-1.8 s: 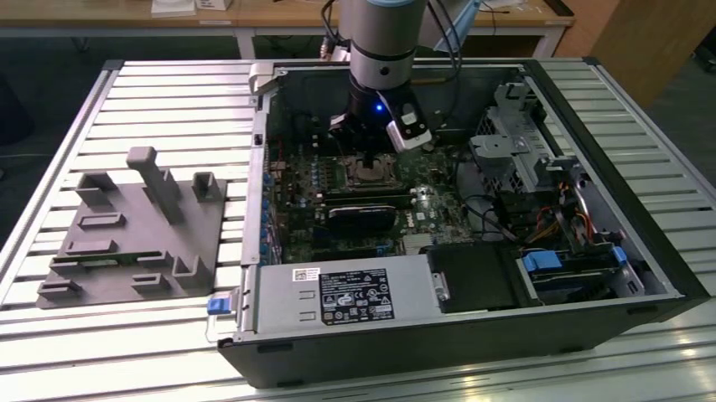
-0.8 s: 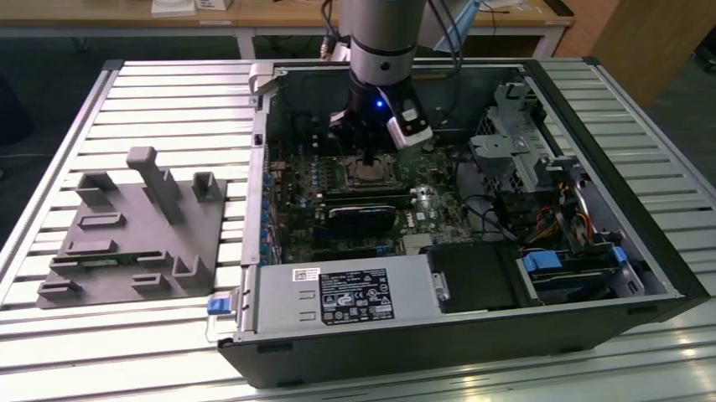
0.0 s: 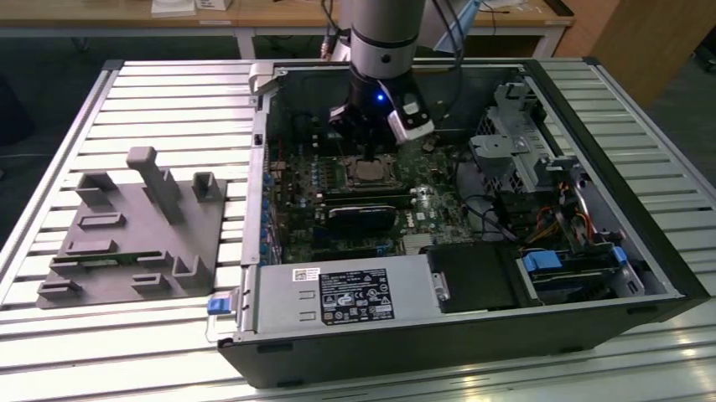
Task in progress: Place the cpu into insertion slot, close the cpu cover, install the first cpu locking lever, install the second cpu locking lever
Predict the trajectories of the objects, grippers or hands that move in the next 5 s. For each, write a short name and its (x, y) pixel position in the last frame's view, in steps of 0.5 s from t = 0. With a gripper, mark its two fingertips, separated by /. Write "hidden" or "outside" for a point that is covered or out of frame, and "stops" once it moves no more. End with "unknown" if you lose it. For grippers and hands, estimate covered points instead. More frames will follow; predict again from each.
gripper: (370, 164)/(369, 164) (370, 162)/(370, 162) (370, 159)/(370, 159) (370, 158)/(370, 158) (369, 158)/(369, 158) (366, 158)/(366, 158) (362, 158)/(362, 158) (357, 159)/(357, 159) (354, 159)/(353, 159) (350, 159)/(350, 159) (345, 159)/(344, 159)

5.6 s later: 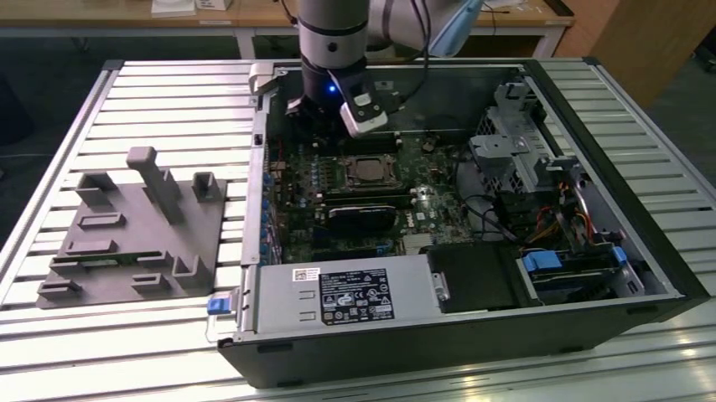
metal CPU locking lever: (339, 144) (339, 144) (339, 144) (339, 144) (339, 144) (339, 144) (341, 144) (344, 144) (346, 143) (349, 143) (354, 144)
gripper: (336, 160)/(336, 160) (331, 156)/(330, 156) (328, 153)/(327, 153) (327, 153)/(327, 153) (323, 152)/(323, 152) (320, 149)/(320, 149) (319, 146)/(318, 146) (322, 145)/(321, 145) (329, 145)/(328, 145) (336, 145)/(336, 145) (344, 145)/(344, 145)

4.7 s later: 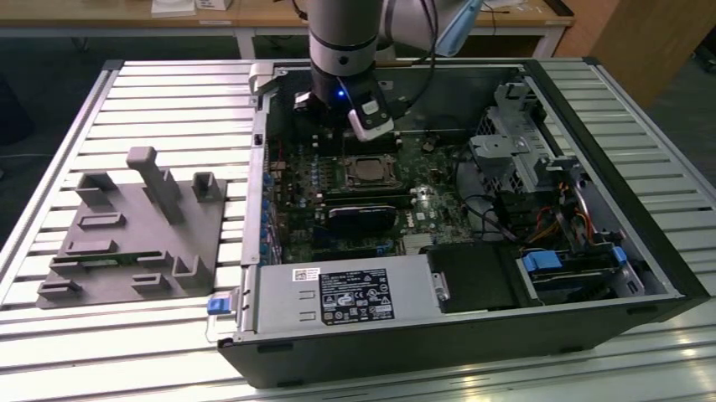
metal CPU locking lever: (350, 143) (357, 145) (364, 147) stops
gripper: (339, 145)/(339, 145) (347, 144)/(347, 144) (356, 144)/(355, 144) (362, 144)/(361, 144) (362, 144)/(361, 144) (365, 148)/(365, 148) (368, 151)/(367, 151) stops

